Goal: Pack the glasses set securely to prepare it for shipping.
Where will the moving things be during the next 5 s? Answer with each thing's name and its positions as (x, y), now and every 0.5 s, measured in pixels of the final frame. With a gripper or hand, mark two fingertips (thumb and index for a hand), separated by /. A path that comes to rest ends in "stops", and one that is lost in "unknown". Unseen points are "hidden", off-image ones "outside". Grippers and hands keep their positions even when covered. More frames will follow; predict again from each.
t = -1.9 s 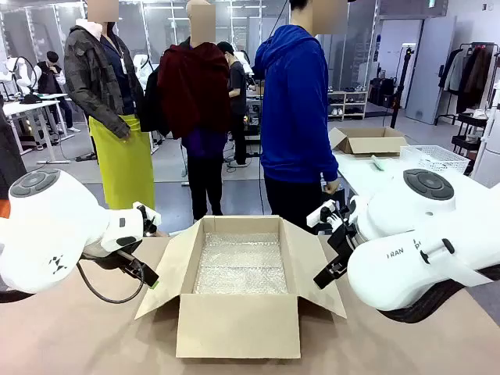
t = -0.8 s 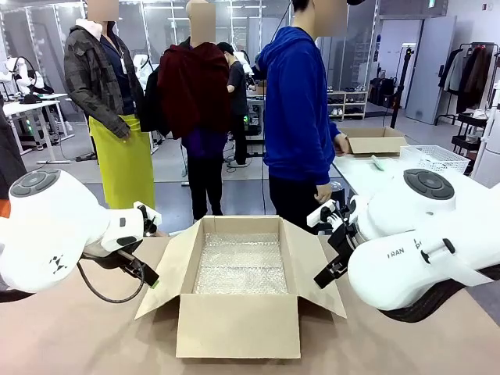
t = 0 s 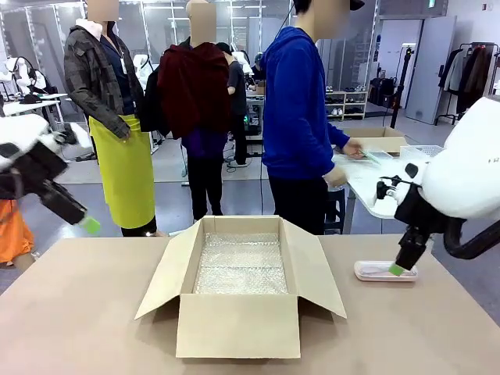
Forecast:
pink glasses case: (386, 271) (386, 271) (386, 271) (386, 271) (386, 271) (386, 271) (388, 259) (392, 240) (372, 228) (315, 227) (259, 227)
green glasses case: (371, 158) (352, 141) (361, 135) (362, 132) (358, 131) (350, 132) (344, 129) (342, 125) (340, 122) hidden hidden
human hand on the left: (345, 179)/(341, 187) (420, 143)/(417, 152) (436, 146)/(437, 155) outside (363, 122)/(360, 129) (357, 123)/(354, 130) (354, 126)/(352, 134) (357, 130)/(356, 139) (359, 132)/(359, 142) outside outside
human hand on the right: (362, 150)/(363, 158) outside outside outside outside outside outside outside (349, 118)/(344, 122) outside outside
robot's left gripper: (98, 231)/(87, 215) (70, 222)/(60, 207) stops
robot's right gripper: (403, 248)/(393, 272) (411, 246)/(405, 271) (412, 240)/(421, 264) (404, 242)/(419, 261) (386, 247)/(396, 267) (381, 263)/(389, 284) (381, 272)/(386, 286) (384, 260)/(389, 274) (379, 208)/(383, 220) (306, 205)/(304, 216) (251, 220)/(247, 233)

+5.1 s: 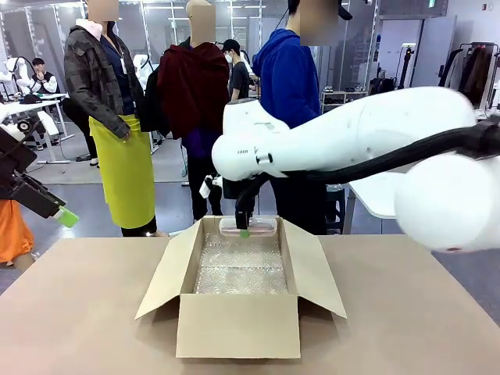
pink glasses case: (248, 227) (247, 238) (246, 249) (246, 254) stops
human hand on the left: outside outside outside outside outside outside outside outside (335, 151)/(336, 159) (326, 155)/(326, 164) (320, 157)/(321, 168)
human hand on the right: outside outside (341, 130)/(344, 136) (339, 131)/(342, 137) outside outside outside outside outside (343, 154)/(341, 164) (337, 157)/(334, 166)
robot's right gripper: (248, 225)/(244, 237) (243, 242)/(239, 255) (246, 245)/(241, 260) (247, 241)/(241, 259) (247, 241)/(241, 260) (247, 241)/(241, 260) (247, 229)/(241, 247) (278, 213)/(265, 230) (311, 225)/(293, 240) (356, 244)/(335, 260) (397, 229)/(369, 235)

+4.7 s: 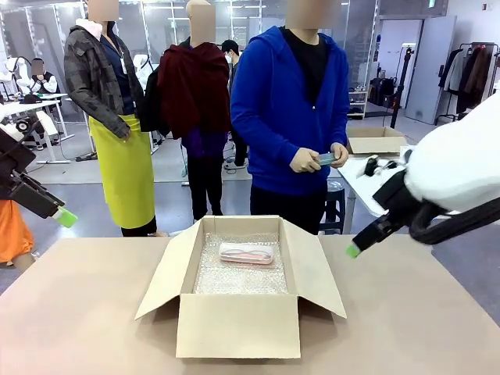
robot's right gripper: (375, 241)/(351, 253) (399, 229)/(371, 234) stops

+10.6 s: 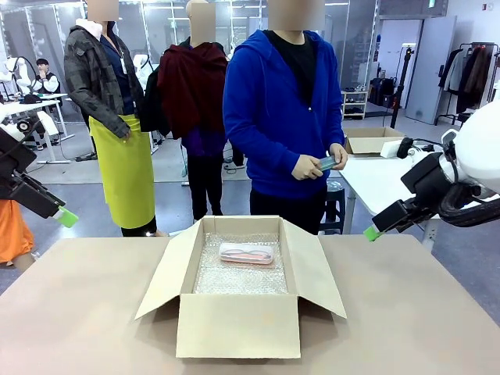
green glasses case: (327, 163) (327, 164) (331, 165) (336, 173) (348, 197) (364, 229) (380, 261) stops
human hand on the left: (320, 162)/(322, 174) (320, 163)/(322, 175) (325, 164)/(330, 175) (334, 176)/(335, 187) (346, 199)/(341, 212) (359, 224)/(353, 240) (371, 248)/(364, 267) (325, 231)/(318, 243) (300, 211)/(294, 219) (356, 189)/(356, 196) (363, 176)/(366, 183)
human hand on the right: (337, 160)/(333, 169) (337, 160)/(333, 169) (343, 158)/(340, 167) (347, 159)/(340, 167) (343, 160)/(336, 168) (338, 160)/(332, 168) (332, 160)/(329, 168) (347, 157)/(345, 165) (360, 155)/(358, 163) (359, 155)/(357, 164) outside
robot's right gripper: (396, 231)/(368, 236) (396, 231)/(368, 236) (396, 231)/(368, 236) (396, 231)/(368, 236) (396, 231)/(368, 236) (396, 231)/(368, 236) (396, 231)/(368, 236) (396, 231)/(368, 236) (424, 223)/(399, 229) (439, 218)/(420, 224) (409, 227)/(404, 241)

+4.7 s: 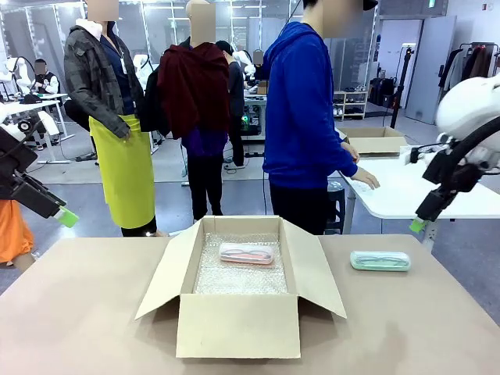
green glasses case: (380, 261) (380, 261) (380, 261) (380, 261) (380, 261) (380, 261) (380, 261) (381, 257) (385, 240) (373, 223) (320, 223)
shallow brown cardboard box: (370, 141) (370, 141) (370, 141) (370, 141) (370, 141) (373, 141) (375, 142) (369, 143) (363, 144) (370, 145) (385, 151)
human hand on the left: (373, 187)/(380, 186) (357, 170)/(356, 180) (352, 177)/(348, 186) outside outside outside outside outside outside (373, 182)/(370, 189) (379, 173)/(377, 180)
human hand on the right: (356, 155)/(355, 162) outside outside outside (396, 133)/(401, 138) outside outside outside outside (344, 125)/(342, 133) outside
robot's right gripper: (430, 222)/(415, 231) (395, 234)/(402, 251) (392, 239)/(409, 257) (393, 239)/(409, 257) (383, 244)/(397, 263) (376, 252)/(387, 270) (372, 257)/(380, 273) (375, 260)/(380, 271) (381, 237)/(388, 249) (369, 222)/(376, 234) (296, 224)/(298, 236)

